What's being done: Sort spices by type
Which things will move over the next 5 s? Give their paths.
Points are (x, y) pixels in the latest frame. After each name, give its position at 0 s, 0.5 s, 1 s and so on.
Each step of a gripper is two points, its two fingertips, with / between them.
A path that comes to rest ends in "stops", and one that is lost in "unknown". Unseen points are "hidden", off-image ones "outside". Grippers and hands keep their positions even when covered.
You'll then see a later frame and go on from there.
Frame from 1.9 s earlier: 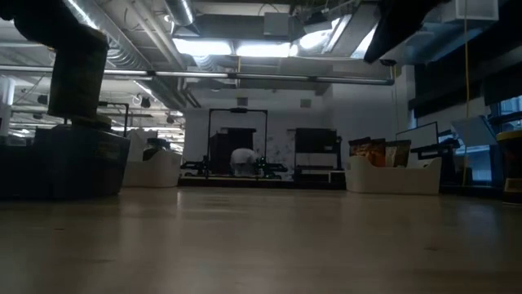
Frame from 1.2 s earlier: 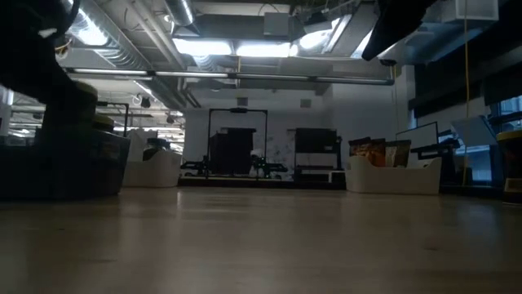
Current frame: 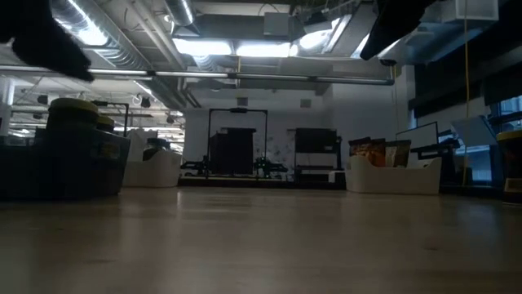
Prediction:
glass spice bottle with silver cap: hidden hidden hidden hidden hidden hidden hidden hidden hidden (381, 116) (343, 130)
robot's left gripper: (97, 76)/(95, 63) (145, 32)/(144, 15) (195, 38)/(188, 21) (213, 36)/(206, 18) (213, 44)/(207, 27) (212, 45)/(206, 28) (212, 45)/(206, 28) (212, 45)/(207, 28) (215, 51)/(212, 34) (214, 56)/(211, 42) (213, 58)/(210, 44)
robot's right gripper: (377, 38)/(365, 59) (380, 37)/(367, 59) (446, 54)/(436, 58) (502, 61)/(493, 68) outside outside outside outside (462, 106)/(458, 114) (391, 104)/(391, 113) (337, 97)/(339, 104)

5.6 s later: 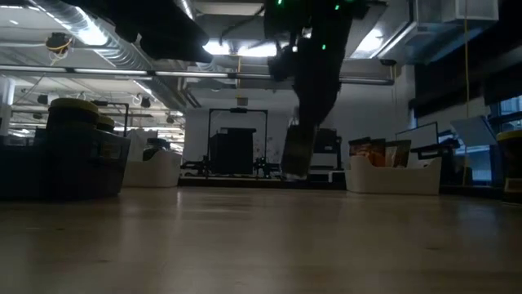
glass spice bottle with silver cap: (299, 147) (297, 163) (294, 163) (294, 163) (294, 163) (294, 163) (296, 163) (288, 141) (230, 79) (180, 65) (161, 82)
robot's left gripper: (213, 58)/(210, 44) (213, 58)/(210, 44) (213, 57)/(210, 44) (241, 95)/(242, 86) (277, 121)/(282, 117) (303, 140)/(308, 134) (308, 143)/(310, 140) (299, 119)/(302, 114) (237, 63)/(243, 61) (178, 48)/(187, 47) (162, 63)/(174, 64)
robot's right gripper: (305, 137)/(309, 138) (302, 156)/(306, 156) (321, 132)/(323, 136) (362, 107)/(358, 111) (357, 120)/(353, 135) (357, 125)/(353, 138) (355, 126)/(352, 137) (354, 128)/(352, 138) (353, 126)/(351, 136) stops

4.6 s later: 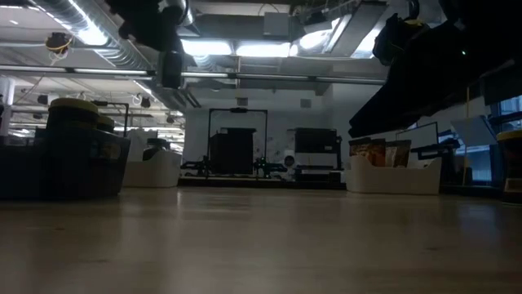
glass spice bottle with silver cap: (170, 64) (160, 87) (146, 116) (138, 136) (138, 146) (138, 156) (138, 161) stops
robot's left gripper: (172, 52)/(182, 52) (160, 70)/(172, 71) (140, 102)/(154, 103) (132, 127)/(147, 128) (135, 147)/(151, 148) (134, 139)/(150, 141) (134, 142)/(149, 144) (135, 147)/(150, 148) (137, 146)/(151, 148) (136, 144)/(156, 147) (138, 110)/(157, 112)

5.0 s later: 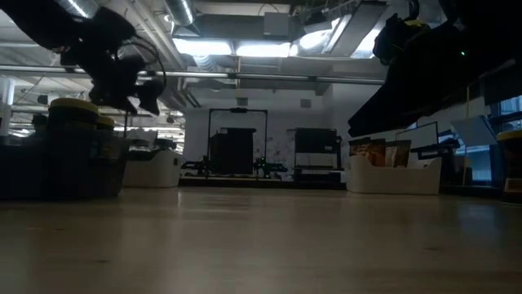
robot's left gripper: (138, 112)/(158, 114) (168, 84)/(181, 75) (189, 64)/(188, 46) (191, 70)/(187, 51) stops
robot's right gripper: (349, 125)/(350, 134) (350, 125)/(350, 135) (358, 92)/(356, 105) (397, 41)/(399, 50) (441, 81)/(451, 80) (480, 113)/(484, 109) (520, 133)/(519, 125) outside outside outside outside

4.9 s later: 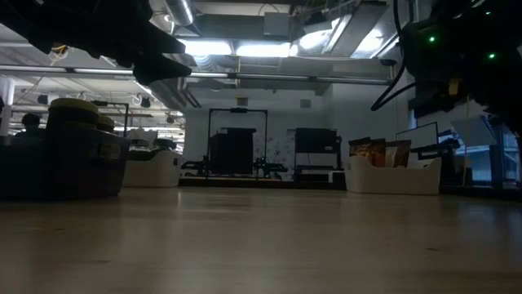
dark spice jar with yellow lid: (520, 166) (504, 162) (486, 162) (493, 163) (493, 163) (493, 163) (493, 163) (493, 163) (480, 159) (399, 128) (325, 88)
robot's left gripper: (191, 71)/(186, 52) (191, 70)/(187, 52) (191, 70)/(187, 52) (191, 71)/(187, 52) (191, 71)/(187, 52) (191, 70)/(186, 52) (191, 70)/(186, 52) (191, 71)/(187, 53) (191, 71)/(187, 54) (195, 73)/(191, 54) (213, 69)/(209, 47)
robot's right gripper: outside (501, 142)/(500, 143) (449, 140)/(452, 144) (442, 136)/(444, 141) (403, 111)/(413, 121) (464, 104)/(467, 116) (493, 122)/(486, 128) (507, 154)/(500, 157) (489, 156)/(486, 160) (398, 109)/(397, 127) (337, 80)/(336, 102)

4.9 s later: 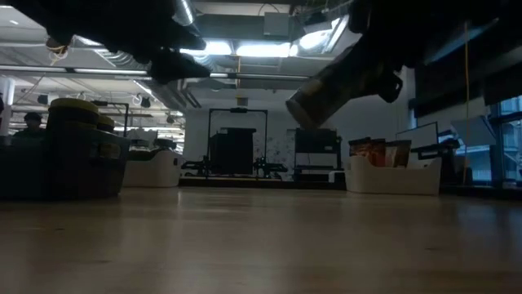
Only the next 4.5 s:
dark spice jar with yellow lid: (329, 88) (302, 83) (294, 56) (292, 56) (278, 45) (272, 48) (258, 118) (243, 150) (240, 155) (241, 156)
robot's left gripper: (211, 72)/(207, 50) (236, 78)/(231, 60) (247, 70)/(245, 63) (255, 72)/(253, 66) (254, 76)/(252, 70) (254, 76)/(251, 71) (219, 56)/(215, 50) (223, 53)/(220, 47) (230, 43)/(227, 32) (238, 76)/(231, 58)
robot's right gripper: (339, 74)/(339, 97) (303, 54)/(303, 78) (296, 40)/(297, 65) (292, 36)/(293, 60) (276, 26)/(279, 48) (260, 33)/(265, 53) (256, 110)/(262, 120) (228, 143)/(238, 149) (227, 142)/(241, 149) (277, 107)/(281, 117)

